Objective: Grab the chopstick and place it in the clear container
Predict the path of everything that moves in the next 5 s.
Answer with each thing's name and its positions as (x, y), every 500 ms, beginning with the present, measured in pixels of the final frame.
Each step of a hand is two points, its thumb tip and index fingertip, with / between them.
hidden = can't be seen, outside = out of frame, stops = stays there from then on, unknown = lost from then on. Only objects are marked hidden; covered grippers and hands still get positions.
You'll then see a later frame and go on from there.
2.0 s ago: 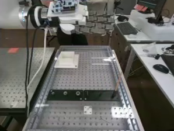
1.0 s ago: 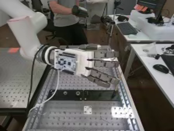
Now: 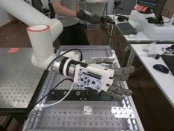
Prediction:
five-fingered robot hand: (113, 61)/(134, 68) (114, 66)/(133, 72) (114, 70)/(132, 75) (115, 73)/(130, 77) (116, 73)/(127, 76) (118, 73)/(126, 75) (118, 74)/(125, 75) (117, 75)/(123, 75) (117, 76)/(123, 75) (116, 76)/(125, 76) (116, 76)/(122, 76)
gloved human hand: (91, 17)/(93, 21) (91, 18)/(93, 22) (91, 19)/(92, 23) (91, 20)/(92, 24) (91, 20)/(92, 23) (92, 20)/(93, 24) stops

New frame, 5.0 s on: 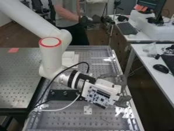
wooden chopstick: (117, 84) (116, 84) (116, 84) (120, 76) (123, 67) hidden (111, 35) (105, 33) (98, 38) (95, 46) (94, 49)
five-fingered robot hand: (116, 76)/(122, 76) (116, 76)/(120, 76) (116, 78)/(120, 77) (120, 72)/(124, 72) (122, 63)/(126, 64) (120, 42)/(124, 42) (110, 31)/(114, 31) (104, 29)/(108, 28) (97, 35)/(101, 35) (95, 43)/(98, 43) (95, 46)/(99, 46)
gloved human hand: (92, 21)/(93, 24) (92, 22)/(92, 24) (93, 21)/(93, 23) (94, 17)/(95, 19) (95, 13)/(95, 14) (90, 7)/(91, 8) (89, 5)/(90, 7) (89, 5)/(89, 8) (88, 8)/(88, 10) (88, 10)/(87, 13) (88, 11)/(88, 14)

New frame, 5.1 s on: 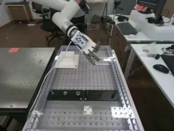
wooden chopstick: (94, 50) (96, 50) (96, 51) (97, 52) (97, 54) (99, 57) (101, 59) stops
five-fingered robot hand: (95, 47)/(99, 47) (97, 46)/(100, 47) (97, 48)/(101, 48) (98, 49)/(102, 49) (99, 49)/(105, 51) (101, 49)/(109, 52) (104, 47)/(113, 49) (105, 40)/(116, 43) (108, 34)/(122, 38) (113, 30)/(128, 35) (117, 24)/(134, 27)
gloved human hand: (88, 11)/(88, 14) (90, 12)/(89, 14) (90, 12)/(89, 15) (90, 12)/(89, 16) (91, 12)/(89, 16) (92, 11)/(90, 15) (92, 8)/(91, 12) (90, 4)/(90, 8) (90, 3)/(91, 7) (89, 3)/(91, 7) outside

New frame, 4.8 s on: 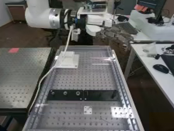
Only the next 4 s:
five-fingered robot hand: (114, 28)/(130, 33) (122, 19)/(138, 21) (128, 18)/(146, 20) (130, 16)/(147, 18) (132, 15)/(149, 16) (133, 13)/(150, 14) (134, 13)/(151, 14) (134, 12)/(152, 13) (135, 12)/(152, 13)

